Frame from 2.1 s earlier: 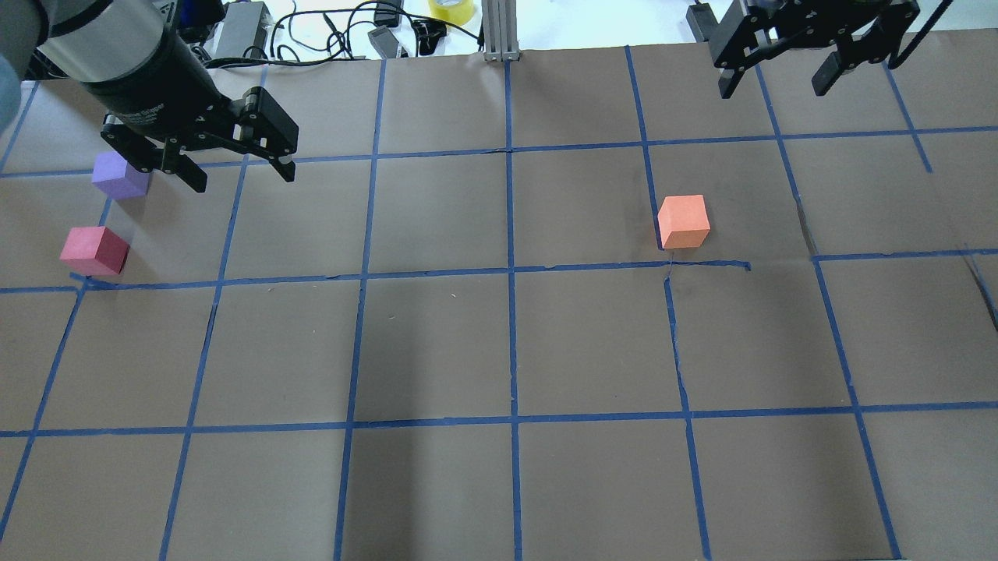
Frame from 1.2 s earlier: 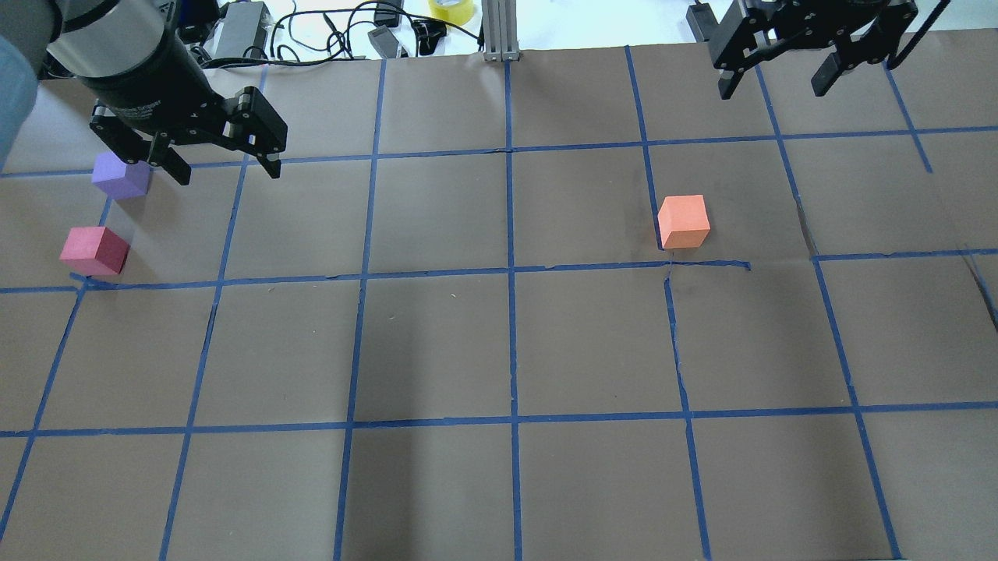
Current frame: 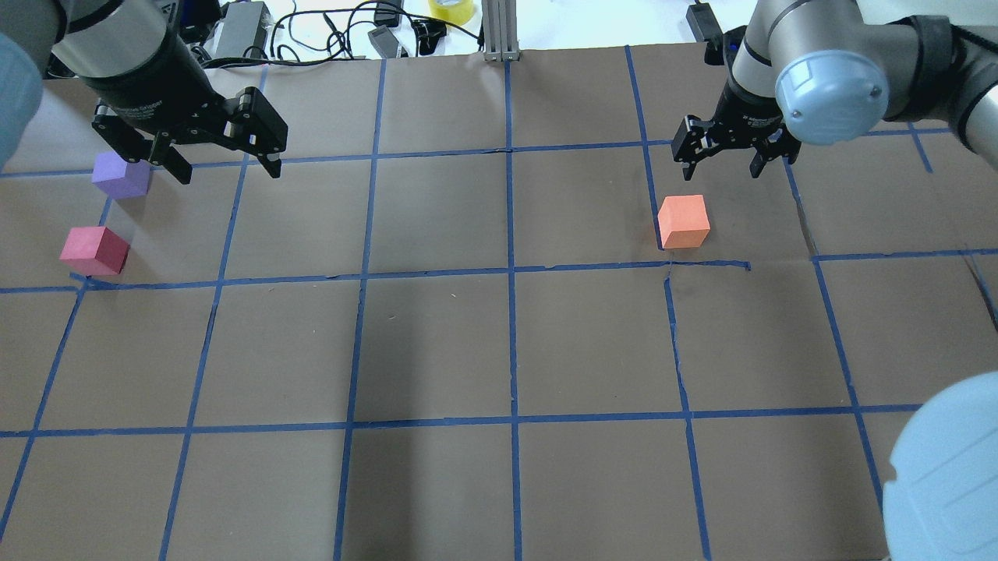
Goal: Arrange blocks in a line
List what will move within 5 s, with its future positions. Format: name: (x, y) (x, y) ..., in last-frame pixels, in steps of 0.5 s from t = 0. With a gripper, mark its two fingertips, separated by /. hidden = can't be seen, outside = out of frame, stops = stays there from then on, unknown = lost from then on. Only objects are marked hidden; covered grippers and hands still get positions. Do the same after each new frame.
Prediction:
orange block: (683, 221) (683, 221) (683, 221) (683, 221) (673, 220) (601, 220) (530, 220) (485, 222) stops
robot's left gripper: (193, 177)/(275, 171) (194, 174)/(275, 167) (193, 173)/(275, 166) (191, 171)/(273, 163) (190, 171)/(272, 164) (190, 171)/(272, 164) (190, 171)/(272, 165) (190, 169)/(272, 162) (190, 170)/(272, 164) (193, 170)/(274, 164) (218, 172)/(294, 167)
robot's right gripper: (690, 174)/(752, 172) (678, 192)/(736, 190) (668, 204)/(723, 202) (665, 208)/(717, 206) (663, 203)/(695, 202) (592, 170)/(622, 169) (498, 191)/(527, 191) (474, 209)/(503, 208) (478, 214)/(506, 211) (465, 209)/(516, 204) (516, 158)/(575, 156)

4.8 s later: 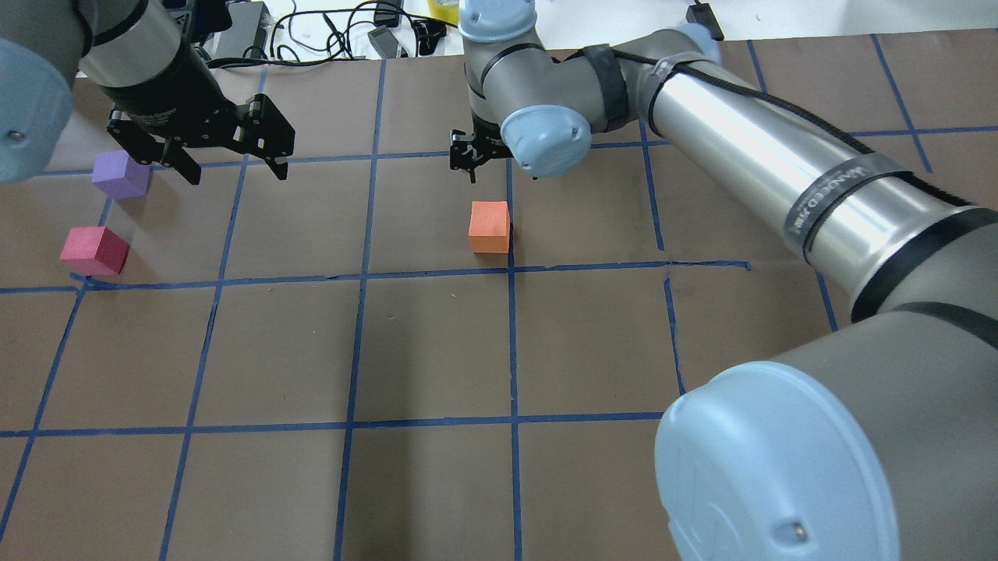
orange block: (490, 228) (490, 228) (490, 228) (490, 228) (490, 228) (488, 228) (484, 229) (433, 205) (348, 168) (202, 159) (109, 168)
robot's left gripper: (203, 177)/(282, 171) (292, 160)/(361, 158) (404, 173)/(463, 174) (455, 186)/(510, 190) (458, 204)/(511, 209) (459, 219)/(510, 222) (469, 228)/(498, 229) (442, 214)/(471, 213) (326, 164)/(355, 156) (163, 159)/(193, 154) (76, 167)/(106, 165)
robot's right gripper: (482, 176)/(538, 173) (601, 139)/(667, 132) (668, 99)/(745, 86) (681, 97)/(759, 88) (683, 113)/(762, 105) (683, 119)/(762, 111) (682, 120)/(760, 112) (681, 126)/(759, 118) stops

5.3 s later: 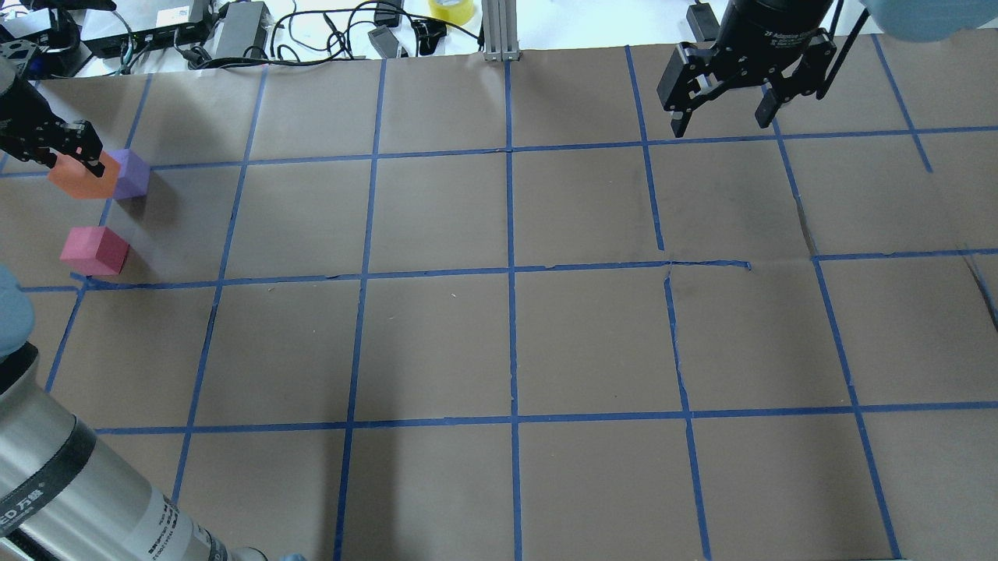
orange block: (84, 173) (83, 184) (93, 195) (103, 202) (108, 206) stops
robot's left gripper: (67, 173)/(96, 172) (68, 187)/(96, 186) (77, 196)/(104, 195) (87, 203)/(114, 202) (93, 207)/(119, 207) (95, 209)/(121, 208) (96, 209)/(122, 209) (74, 201)/(120, 201) (38, 179)/(95, 181) (13, 163)/(77, 164) (7, 161)/(85, 156)

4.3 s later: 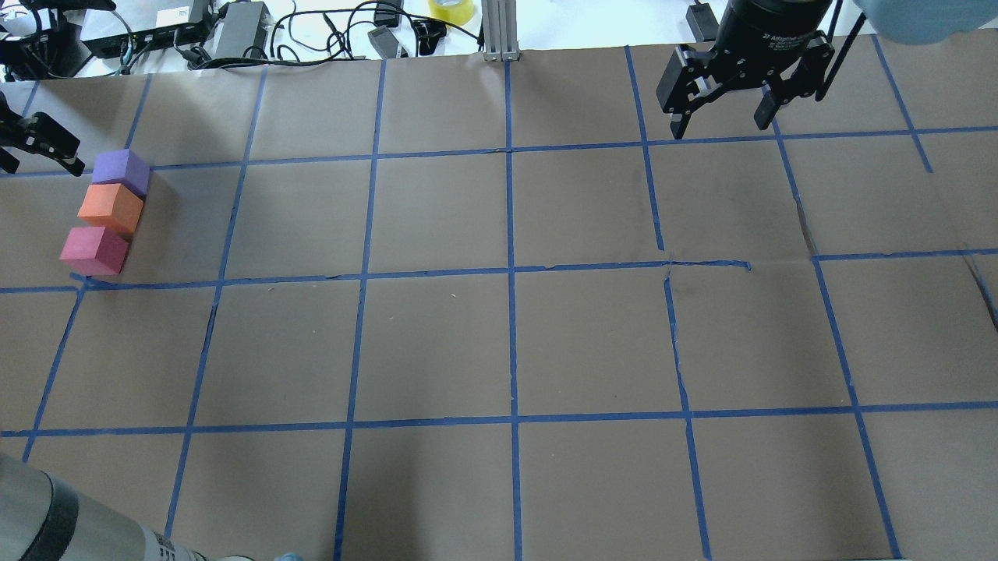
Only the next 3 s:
robot's left gripper: (18, 168)/(78, 170) (6, 162)/(78, 160) (53, 163)/(137, 152) (156, 178)/(243, 162) (202, 172)/(287, 161) (210, 161)/(293, 153) (207, 162)/(291, 154)

